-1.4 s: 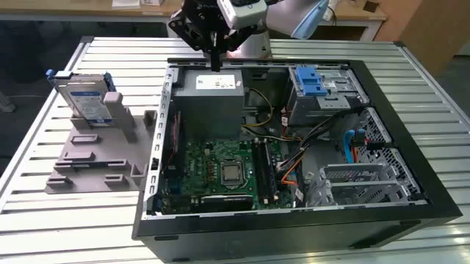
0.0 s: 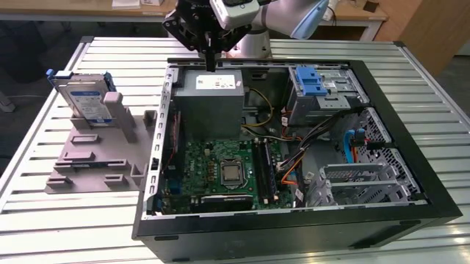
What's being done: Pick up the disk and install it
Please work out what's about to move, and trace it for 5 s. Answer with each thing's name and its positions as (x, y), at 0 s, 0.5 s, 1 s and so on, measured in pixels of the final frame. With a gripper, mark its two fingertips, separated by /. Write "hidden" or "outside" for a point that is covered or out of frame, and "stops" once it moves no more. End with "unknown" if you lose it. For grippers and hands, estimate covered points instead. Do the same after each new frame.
gripper: (213, 68)/(212, 68) (210, 68)/(209, 68) (206, 67)/(206, 67) (203, 67)/(203, 67) (200, 68)/(200, 68) (198, 68)/(198, 68) (197, 68)/(197, 68) (194, 68)/(194, 68) (189, 68)/(188, 68) (182, 68)/(182, 68) (175, 67)/(174, 67)

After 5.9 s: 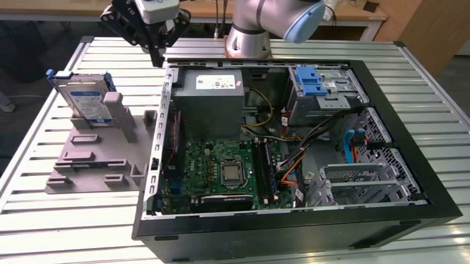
gripper: (161, 63)/(161, 63) (158, 63)/(158, 63) (156, 63)/(156, 63) (153, 63)/(153, 63) (150, 63)/(149, 63) (142, 62)/(142, 62) (138, 61)/(138, 61) (131, 60)/(130, 60) (126, 59)/(126, 59) (120, 58)/(120, 58) (116, 58)/(116, 58)

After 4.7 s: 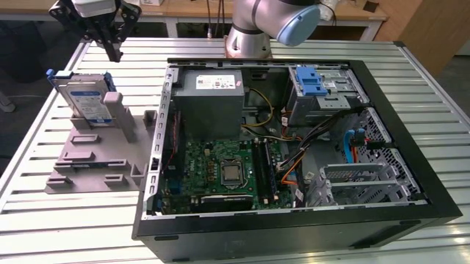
gripper: (118, 58)/(118, 58) (115, 58)/(115, 58) (111, 58)/(110, 58) (109, 58)/(109, 58) (109, 57)/(108, 57) (105, 57)/(105, 57) (95, 56)/(95, 56) (82, 56)/(82, 56) (70, 56)/(69, 56) (60, 56)/(60, 56) (60, 56)/(60, 56)

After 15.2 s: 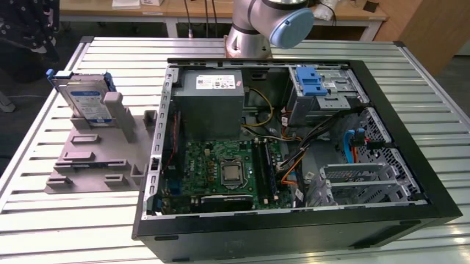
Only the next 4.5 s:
gripper: (55, 60)/(55, 60) (55, 60)/(55, 60) (55, 60)/(55, 61) (56, 61)/(56, 61) (56, 61)/(56, 61) (56, 61)/(56, 61) (56, 62)/(56, 62) (55, 61)/(52, 66) (59, 60)/(53, 71) (62, 57)/(52, 75)

